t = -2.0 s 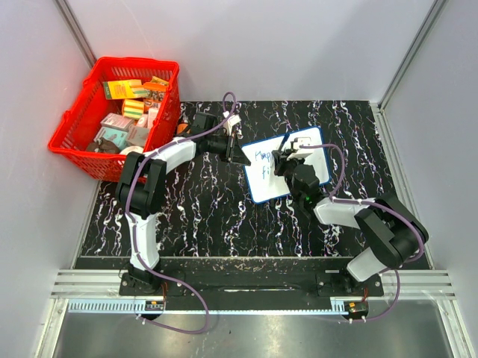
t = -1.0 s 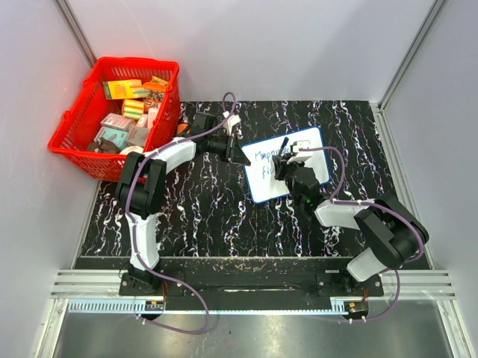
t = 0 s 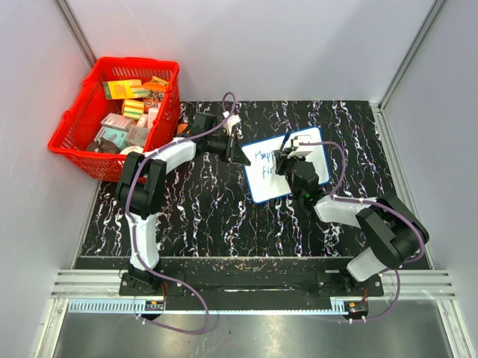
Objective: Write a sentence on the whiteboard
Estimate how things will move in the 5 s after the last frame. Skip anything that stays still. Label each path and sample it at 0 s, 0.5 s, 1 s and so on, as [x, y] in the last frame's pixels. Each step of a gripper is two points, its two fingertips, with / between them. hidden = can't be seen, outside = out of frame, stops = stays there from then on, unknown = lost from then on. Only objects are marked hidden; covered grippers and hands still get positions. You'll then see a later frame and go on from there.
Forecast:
marker with blue cap: [280, 151] [282, 154] [285, 152] [288, 150] [287, 150] [286, 150] [286, 150] [286, 151] [287, 151] [288, 147] [288, 144]

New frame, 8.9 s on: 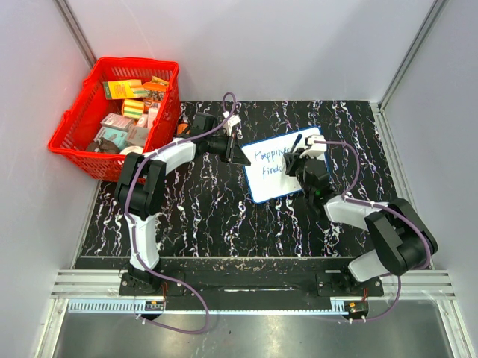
marker with blue cap: [291, 151] [295, 150] [298, 148] [300, 148] stops
robot's right gripper: [288, 154]/[288, 154] [286, 156]/[286, 156] [290, 150]/[290, 150] [297, 150]/[297, 150] [299, 148]/[299, 148] [299, 148]/[299, 148] [301, 152]/[301, 152] [302, 151]/[302, 151] [304, 147]/[304, 147] [303, 147]/[303, 147] [301, 149]/[301, 149]

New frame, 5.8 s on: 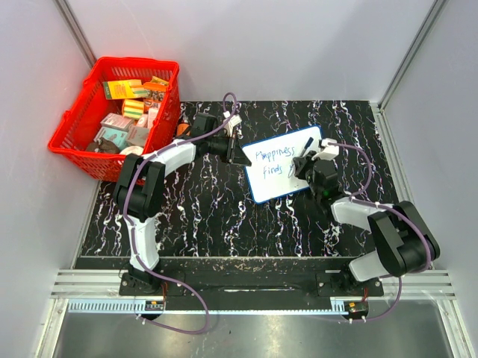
marker with blue cap: [300, 156] [305, 150] [301, 148] [300, 148] [299, 148] [298, 149] [297, 150] [297, 150] [299, 151] [299, 149] [301, 146]
robot's left gripper: [250, 165]/[250, 165] [248, 164]/[249, 165] [239, 167]/[239, 167] stops
robot's right gripper: [297, 159]/[297, 159] [304, 151]/[304, 151] [299, 146]/[299, 146] [297, 147]/[297, 147] [297, 147]/[297, 147] [296, 151]/[296, 151] [293, 150]/[293, 150] [293, 151]/[293, 151] [295, 153]/[295, 153] [298, 149]/[298, 149] [298, 145]/[298, 145]

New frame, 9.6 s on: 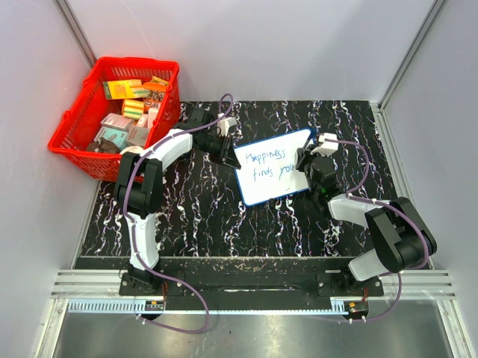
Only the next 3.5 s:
marker with blue cap: [304, 148] [307, 148] [318, 142] [319, 145] [321, 146] [335, 150] [351, 161] [347, 173]
robot's left gripper: [238, 167]/[239, 168] [238, 167]/[239, 168] [238, 167]/[240, 167] [238, 165]/[242, 166] [223, 163]/[237, 169] [219, 152]/[236, 157] [212, 159]/[230, 162] [205, 155]/[225, 157]
robot's right gripper: [302, 149]/[302, 149] [304, 153]/[304, 153] [315, 142]/[315, 142] [316, 145]/[316, 145] [316, 147]/[316, 147] [327, 149]/[327, 149] [358, 162]/[358, 162] [341, 164]/[353, 183]

